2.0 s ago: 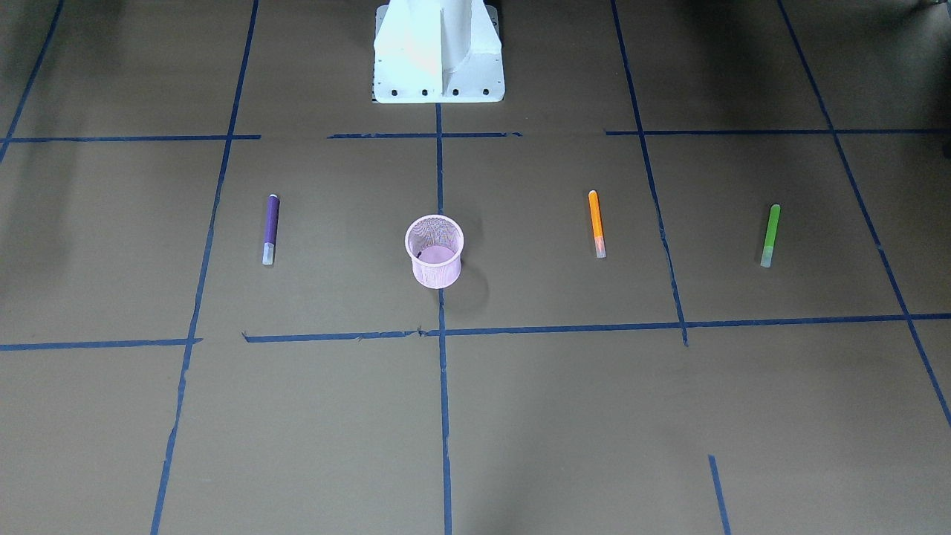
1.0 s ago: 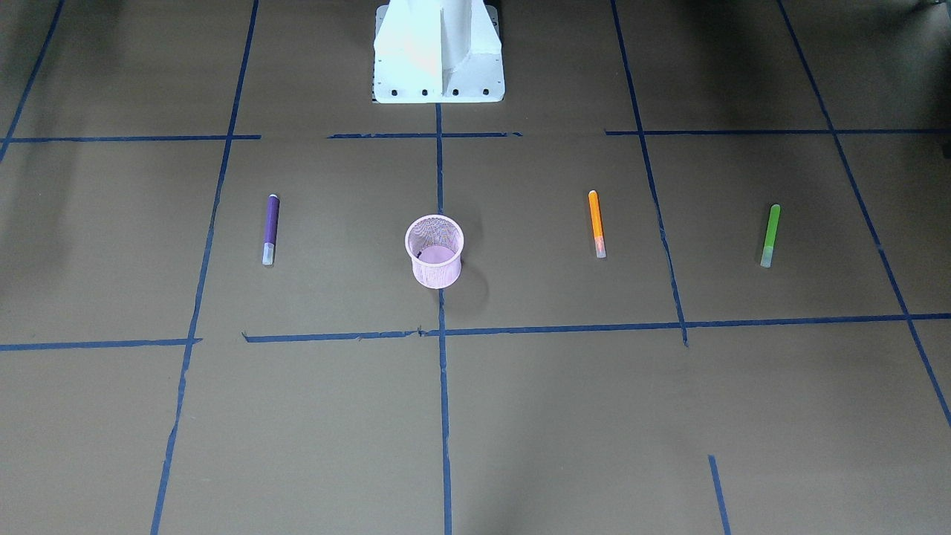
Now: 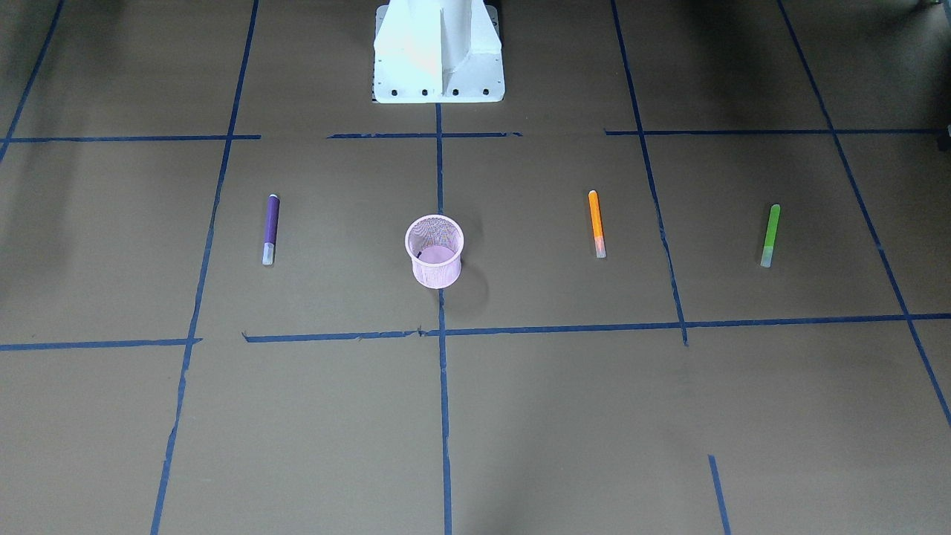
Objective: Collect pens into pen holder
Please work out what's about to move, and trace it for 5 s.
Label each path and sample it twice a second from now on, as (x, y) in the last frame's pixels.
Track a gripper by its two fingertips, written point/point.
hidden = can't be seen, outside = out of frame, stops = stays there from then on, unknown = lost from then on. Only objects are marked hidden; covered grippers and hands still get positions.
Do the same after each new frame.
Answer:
green pen: (770, 235) (770, 235) (770, 235) (770, 235) (770, 235) (770, 235) (770, 235) (770, 235) (757, 237) (696, 231) (617, 222)
robot's left gripper: outside/(944, 149) (923, 188)/(868, 168) (851, 222)/(802, 197) (815, 247)/(769, 223) (800, 256)/(758, 233) (792, 256)/(756, 237) (787, 254)/(756, 237) (780, 252)/(758, 239) (760, 248)/(752, 244) (710, 243)/(700, 238) (606, 232)/(595, 229)

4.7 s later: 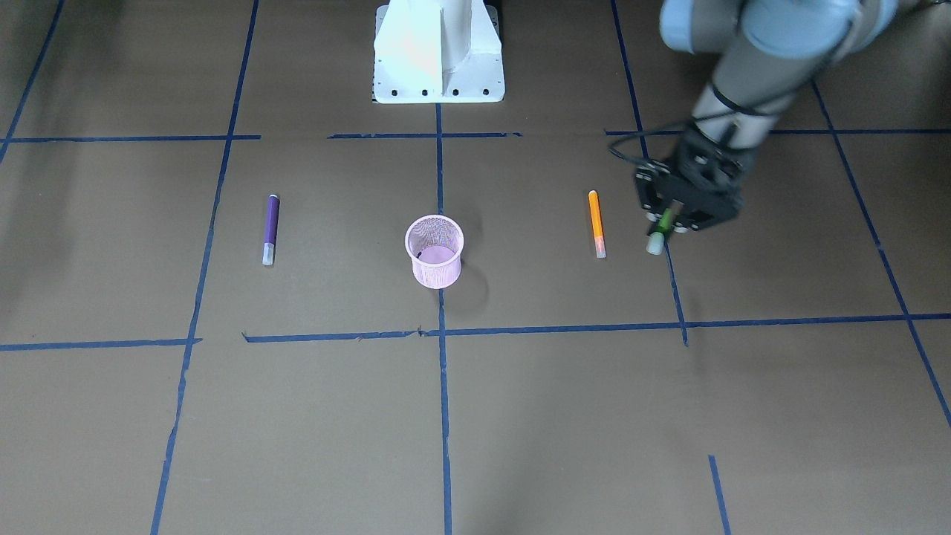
green pen: (664, 227) (575, 216) (491, 215) (434, 224) (434, 243) (434, 251) stops
robot's left gripper: (668, 240)/(657, 235) (553, 224)/(541, 221) (456, 223)/(445, 221) (438, 235)/(427, 233) (451, 236)/(410, 227) (463, 235)/(402, 219) (477, 242)/(417, 227) stops

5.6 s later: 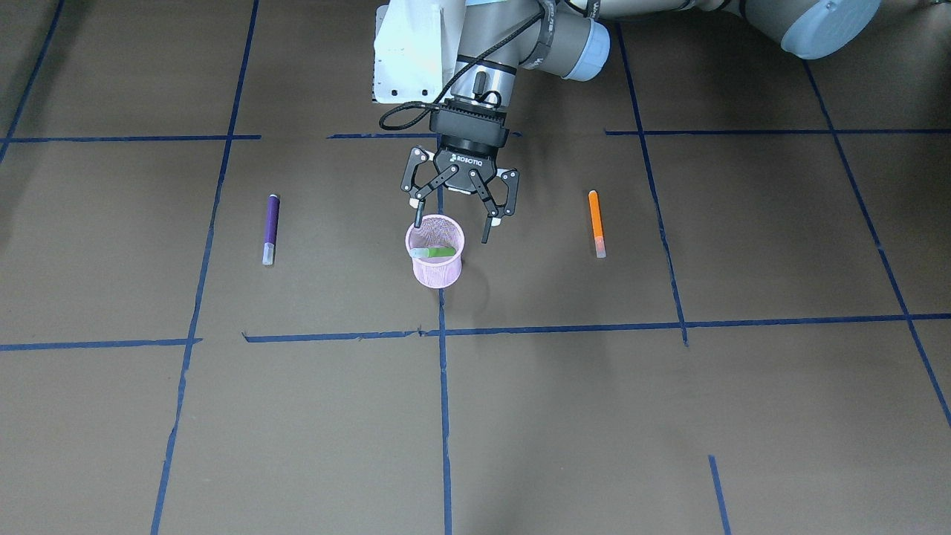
yellow pen: hidden hidden hidden (221, 241) (300, 231) (383, 220) (420, 223) (424, 236) (427, 248) stops
robot's left gripper: (479, 242)/(418, 228) (476, 241)/(415, 225) (473, 240)/(412, 223) (511, 259)/(450, 241) (571, 272)/(512, 253) (584, 267)/(527, 249) (588, 264)/(532, 246) (597, 261)/(542, 245) (602, 258)/(547, 243) (608, 232)/(557, 222) (619, 221)/(572, 214)
robot's right gripper: outside outside (66, 254)/(54, 258) (266, 235)/(254, 239) (394, 201)/(382, 205) (424, 215)/(412, 218) (438, 216)/(427, 219) (437, 231)/(427, 234) (448, 223)/(414, 230) (439, 194)/(377, 207) (387, 191)/(324, 200)

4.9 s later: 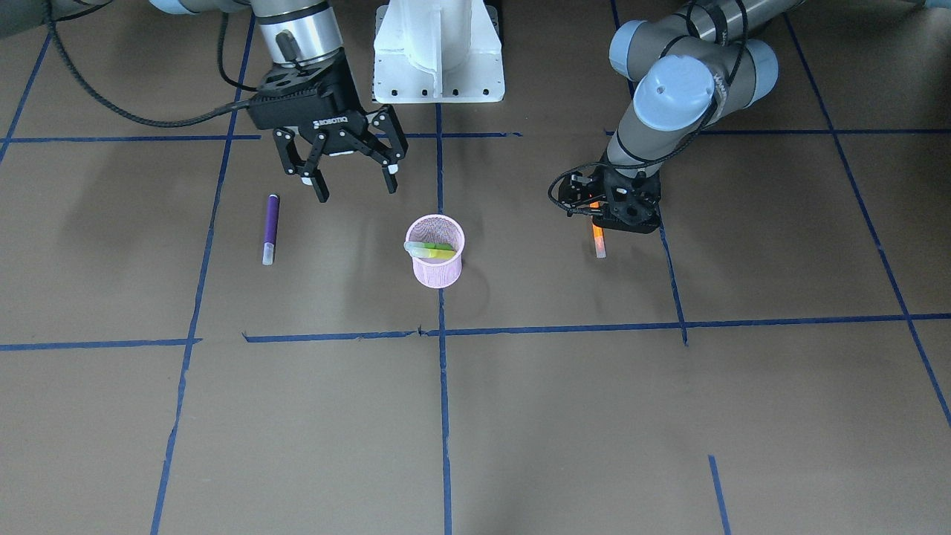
orange pen: (596, 224) (596, 224) (596, 224) (597, 224) (599, 224) (570, 226) (526, 227) (472, 227) (453, 228) (441, 231) (437, 240)
robot's left gripper: (617, 219)/(569, 212) (622, 232)/(580, 226) (620, 241)/(583, 237) (611, 241)/(590, 239) (603, 239)/(593, 238) (576, 240)/(567, 238) (533, 247)/(523, 243) (473, 243)/(462, 238) (447, 237)/(436, 232) (443, 241)/(426, 234) (462, 244)/(414, 224)
robot's right gripper: (394, 191)/(330, 200) (374, 193)/(311, 201) (374, 193)/(311, 201) (375, 192)/(312, 200) (375, 192)/(312, 200) (373, 188)/(310, 197) (366, 179)/(302, 189) (355, 181)/(291, 190) (346, 182)/(283, 191) (329, 183)/(266, 191) (304, 203)/(247, 205)

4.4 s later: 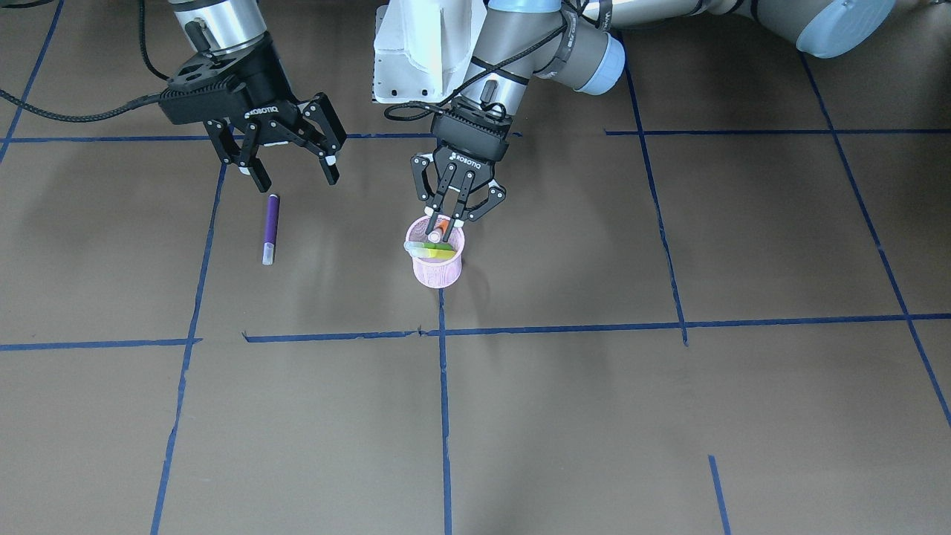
orange pen: (441, 229) (437, 238) (434, 248) stops
purple pen: (270, 229) (270, 229) (270, 229) (270, 229) (270, 229) (270, 229) (269, 229) (272, 226) (277, 221) (319, 219) (365, 218)
robot's left gripper: (441, 239)/(428, 234) (457, 244)/(416, 227) (480, 248)/(422, 226) (500, 253)/(442, 236) (501, 252)/(443, 235) (503, 251)/(445, 233) (504, 250)/(446, 233) (515, 243)/(457, 225) (529, 234)/(471, 216) (569, 232)/(512, 216) (602, 236)/(546, 223)
robot's right gripper: (334, 182)/(270, 190) (307, 198)/(249, 201) (296, 227)/(243, 227) (290, 253)/(241, 251) (296, 251)/(249, 248) (293, 243)/(249, 241) (281, 242)/(263, 241) (280, 239)/(270, 238) (283, 231)/(273, 231) (306, 230)/(296, 229) (362, 230)/(350, 230)

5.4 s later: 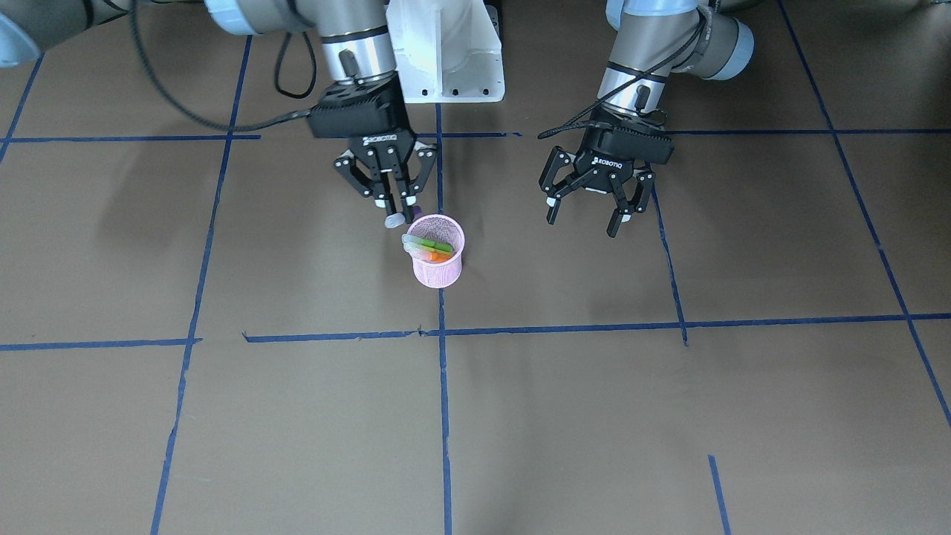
purple pen: (403, 217) (421, 226) (440, 235) (452, 244) (448, 254) stops
robot's left gripper: (606, 236)/(551, 224) (607, 237)/(551, 224) (606, 237)/(550, 224) (617, 241)/(562, 229) (704, 256)/(648, 244) (809, 263)/(754, 250) (917, 260)/(857, 247) outside outside outside outside
robot's right gripper: (409, 222)/(397, 223) (426, 221)/(414, 223) (435, 235)/(420, 236) (450, 213)/(399, 221) (368, 224)/(307, 233) (201, 252)/(138, 262) (50, 252)/outside outside outside outside outside

